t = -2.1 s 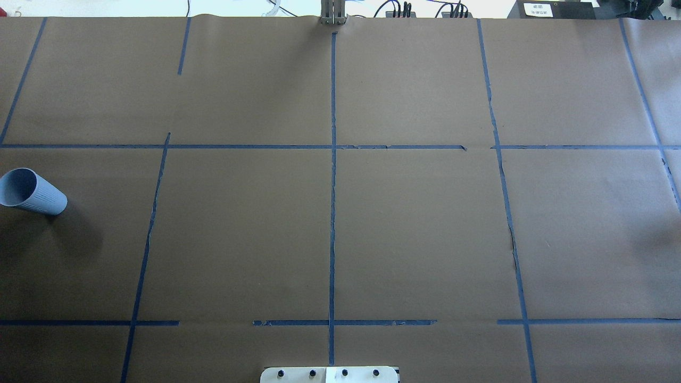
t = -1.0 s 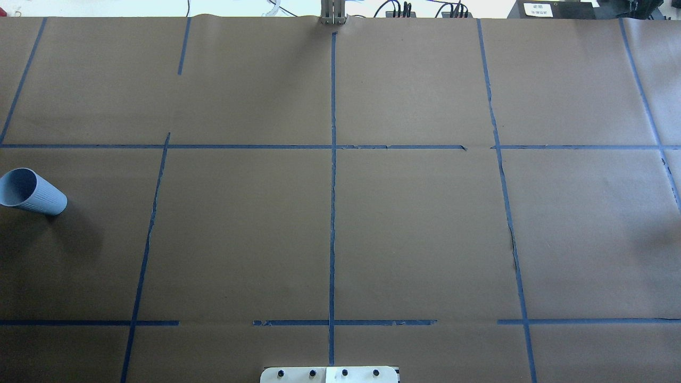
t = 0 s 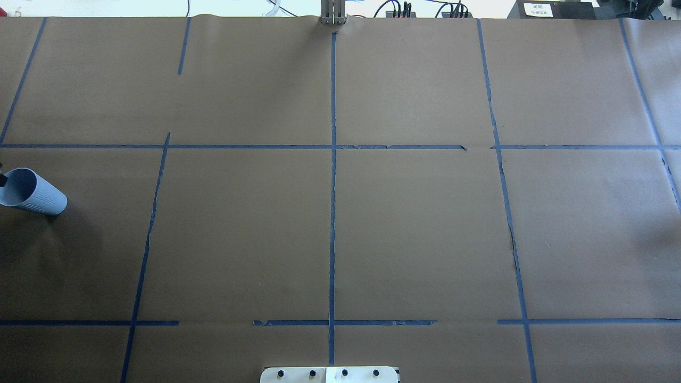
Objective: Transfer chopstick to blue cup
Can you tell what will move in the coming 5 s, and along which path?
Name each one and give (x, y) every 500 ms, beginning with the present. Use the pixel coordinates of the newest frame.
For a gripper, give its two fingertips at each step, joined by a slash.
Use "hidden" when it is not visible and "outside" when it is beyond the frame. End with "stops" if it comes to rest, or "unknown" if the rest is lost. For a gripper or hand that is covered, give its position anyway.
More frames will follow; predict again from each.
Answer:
blue cup: (33, 191) (35, 191) (48, 184) (142, 168) (279, 197) (329, 207) stops
robot's left gripper: outside outside/(24, 200) (29, 189)/(31, 189) (139, 164)/(140, 164) (277, 210)/(278, 210) (314, 214)/(316, 214) (312, 217)/(321, 217) (282, 204)/(326, 199) (267, 201)/(311, 193) (260, 201)/(304, 192) (255, 203)/(299, 194)

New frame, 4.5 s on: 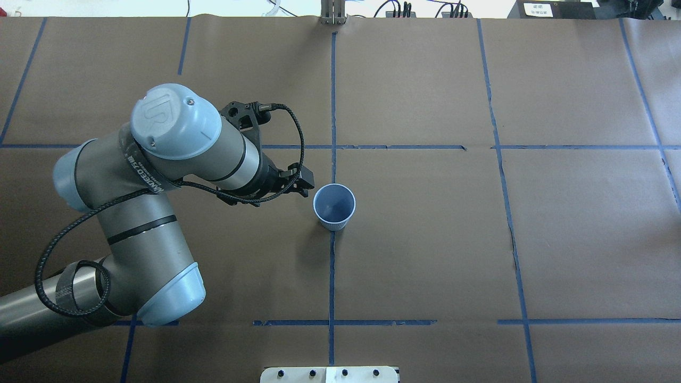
pink chopstick: hidden hidden hidden hidden hidden hidden hidden hidden (623, 133) (493, 126) (418, 151)
robot's left gripper: (260, 201)/(303, 192) (255, 203)/(299, 194) (255, 203)/(299, 194) (255, 203)/(299, 194) (253, 205)/(297, 195) (252, 206)/(296, 196) (252, 205)/(296, 196) (243, 203)/(288, 194) (223, 198)/(268, 188) (212, 190)/(256, 179) (206, 189)/(251, 177)
robot's right gripper: outside outside outside outside outside outside outside outside (673, 126)/(677, 128) (495, 126)/(499, 128) (407, 151)/(411, 154)

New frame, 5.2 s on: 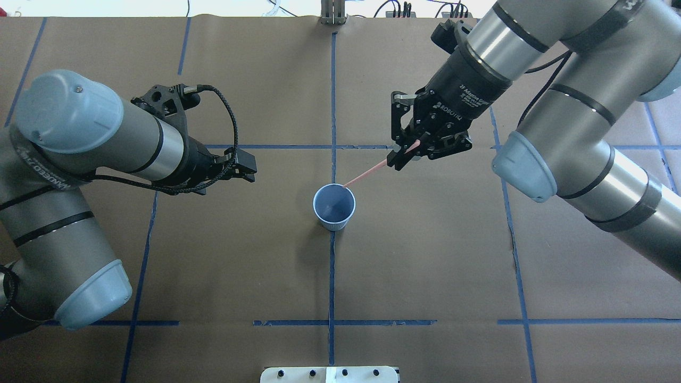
pink chopstick: (381, 164) (360, 175) (350, 189) stops
robot's left gripper: (206, 189)/(250, 177) (204, 189)/(248, 177) (203, 188)/(247, 175) (185, 181)/(229, 170) (102, 169)/(148, 167) outside/(28, 157) outside outside outside outside outside
robot's right gripper: (390, 164)/(394, 166) (366, 172)/(371, 174) (353, 188)/(358, 190) (346, 176)/(374, 187) (496, 121)/(536, 143) (666, 129)/outside outside outside outside outside outside

